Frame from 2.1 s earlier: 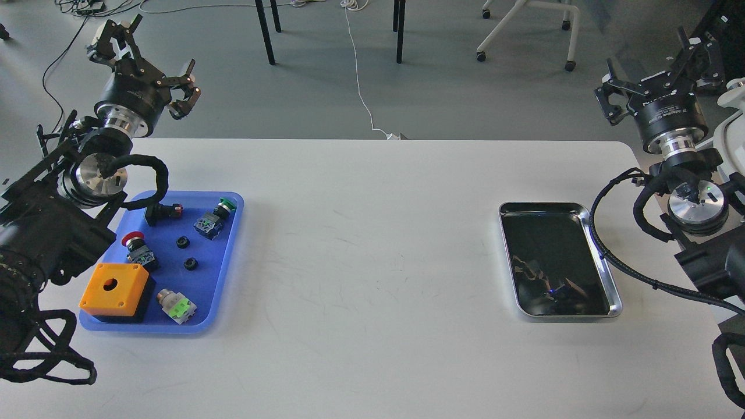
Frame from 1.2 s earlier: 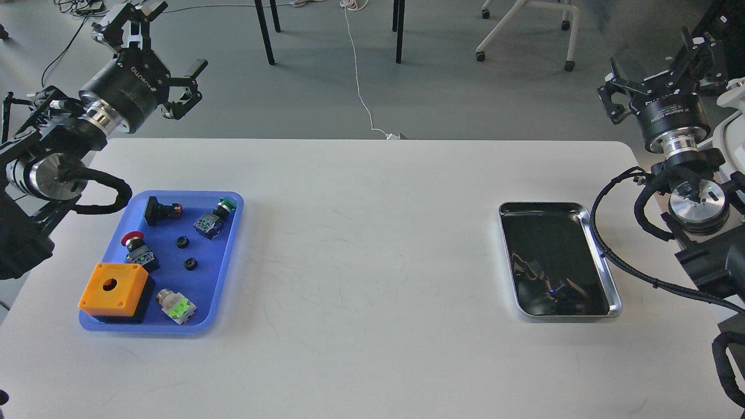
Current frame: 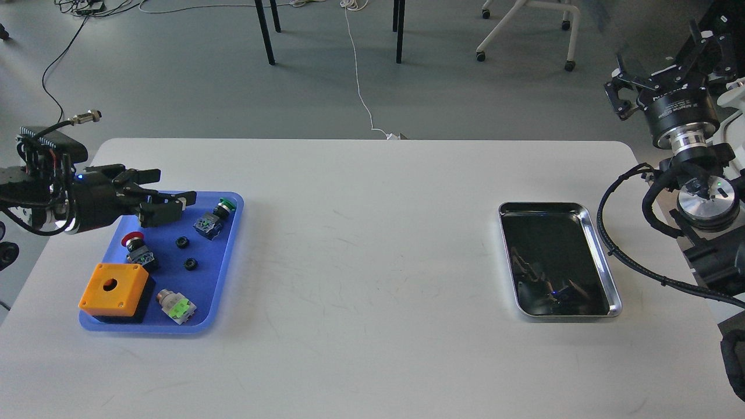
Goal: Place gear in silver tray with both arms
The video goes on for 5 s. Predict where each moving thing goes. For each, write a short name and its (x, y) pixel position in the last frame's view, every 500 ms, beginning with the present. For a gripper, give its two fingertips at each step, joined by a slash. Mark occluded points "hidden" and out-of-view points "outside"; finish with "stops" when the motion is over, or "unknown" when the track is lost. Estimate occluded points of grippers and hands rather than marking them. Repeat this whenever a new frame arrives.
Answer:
robot's left gripper: (193, 194)/(162, 177) (192, 238)/(168, 221) (186, 245)/(168, 230) (184, 242)/(171, 233) (185, 243)/(174, 234) (187, 242)/(180, 237) (142, 198)/(134, 194) (169, 104)/(162, 102) (333, 106)/(327, 103) (459, 227)/(455, 220) (449, 267)/(444, 259)
robot's right gripper: (688, 23)/(621, 53) (690, 22)/(623, 52) (689, 21)/(621, 50) (688, 21)/(621, 51) (690, 20)/(622, 49) (690, 19)/(622, 49) (695, 14)/(626, 44) (697, 11)/(628, 42) (697, 13)/(628, 43) (719, 37)/(649, 69) (719, 93)/(653, 125)

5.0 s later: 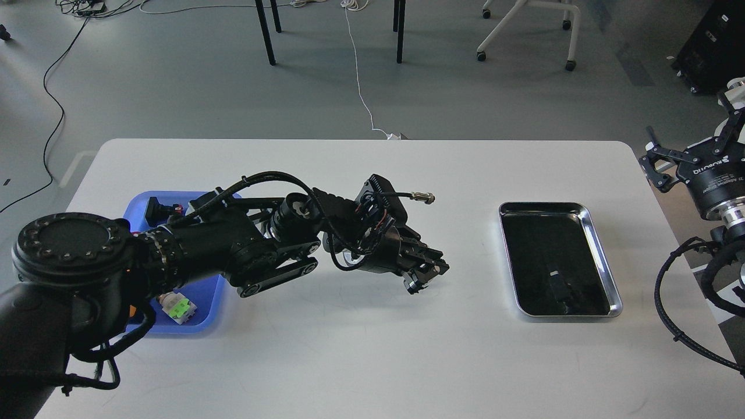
robot's left gripper: (447, 267)/(443, 259) (429, 271)/(424, 263) (415, 288)/(402, 261) (471, 200)/(437, 182) outside/(388, 7) outside/(248, 34) (179, 5)/(223, 52) (169, 1)/(214, 47) (168, 2)/(213, 48) stops
robot's right gripper: (719, 94)/(653, 125) (719, 95)/(653, 126) (718, 94)/(652, 126) (733, 71)/(664, 106) outside/(622, 22) (419, 56)/(438, 98) (356, 255)/(391, 242) (412, 269)/(432, 251) (403, 268)/(420, 253) (401, 274)/(417, 259) (401, 275)/(413, 263)

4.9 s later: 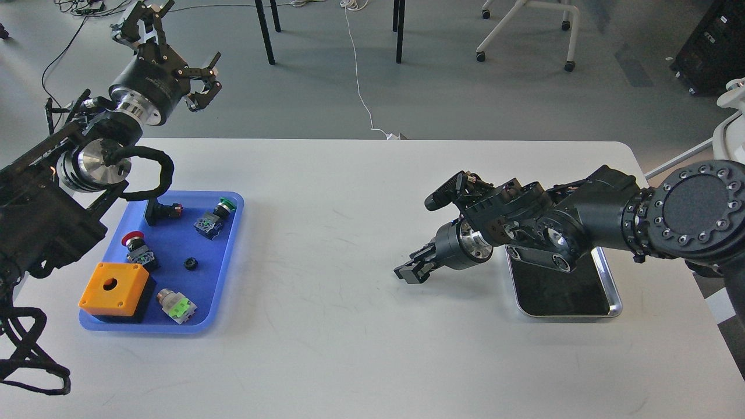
robot's left gripper: (168, 7)/(213, 53) (168, 9)/(212, 55) (167, 9)/(212, 54) (169, 7)/(214, 53) (180, 10)/(224, 56) (183, 12)/(226, 57) (180, 11)/(223, 57) outside/(199, 43) (233, 35)/(255, 87) (288, 113)/(269, 142) (245, 211)/(212, 202)
robot's right gripper: (400, 275)/(413, 263) (409, 276)/(416, 268) (409, 259)/(413, 255) (452, 207)/(456, 202) (552, 238)/(557, 233) (548, 251)/(560, 243) (539, 219)/(572, 203) (545, 48)/(576, 58) (607, 4)/(597, 50) outside/(630, 29) (673, 63)/(605, 91)

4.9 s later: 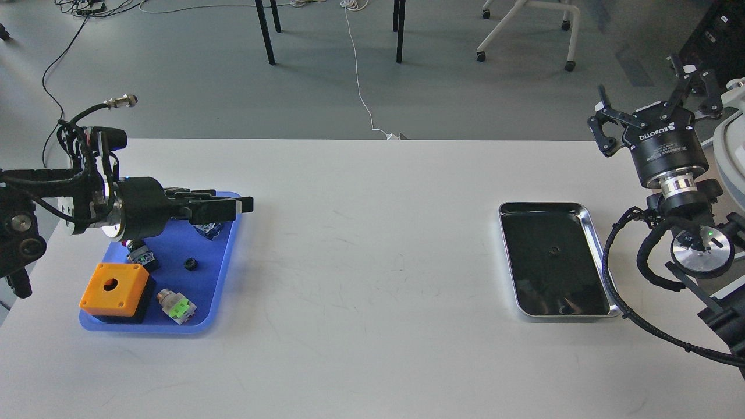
robot's left gripper: (251, 196)/(217, 194) (213, 231)/(186, 213) (212, 252)/(188, 236) (212, 253)/(188, 236) (212, 253)/(188, 236) (218, 270)/(187, 245) (209, 267)/(179, 244) (203, 260)/(187, 248) stops
robot's right gripper: (671, 53)/(604, 83) (675, 74)/(607, 101) (673, 74)/(605, 101) (673, 73)/(605, 101) (673, 73)/(605, 101) (679, 76)/(611, 103) stops

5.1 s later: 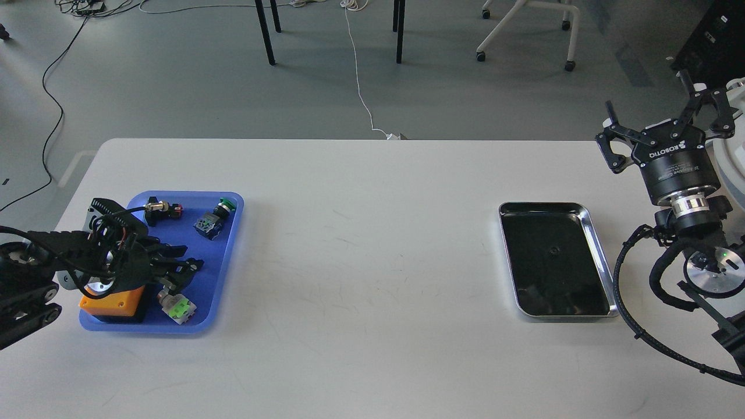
small black gear: (191, 264) (191, 264) (191, 264) (191, 264) hidden hidden hidden hidden hidden hidden (412, 256)
robot's left gripper: (202, 265)/(185, 253) (200, 272)/(184, 260) (199, 269)/(187, 260) (194, 265)/(188, 261) (198, 255)/(192, 251) (218, 171)/(212, 167) (370, 164)/(365, 158) (454, 233)/(449, 226) (413, 249)/(409, 243) (413, 261)/(407, 253) (428, 262)/(407, 236)
robot's right gripper: (681, 72)/(612, 100) (681, 71)/(612, 100) (682, 71)/(613, 99) (685, 70)/(615, 98) (690, 69)/(620, 97) (692, 68)/(622, 96) (718, 85)/(646, 115) outside/(690, 154) outside/(692, 154) outside/(692, 153) outside/(692, 146)

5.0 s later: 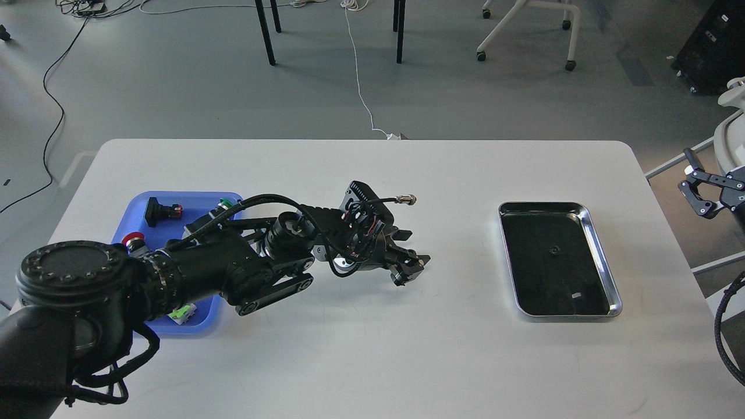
robot's left gripper: (427, 262)/(407, 237) (482, 156)/(450, 170) outside/(310, 38) outside/(238, 40) outside/(213, 35) outside/(213, 38) outside/(213, 42) outside/(206, 38) stops
robot's right gripper: outside/(692, 147) (734, 46)/(672, 96) (578, 11)/(559, 67) (383, 162)/(417, 172) (397, 250)/(424, 230) (411, 258)/(432, 240) (407, 251)/(426, 236) (398, 249)/(417, 234) (399, 260)/(417, 246) (403, 263)/(417, 251) (407, 262)/(414, 256)

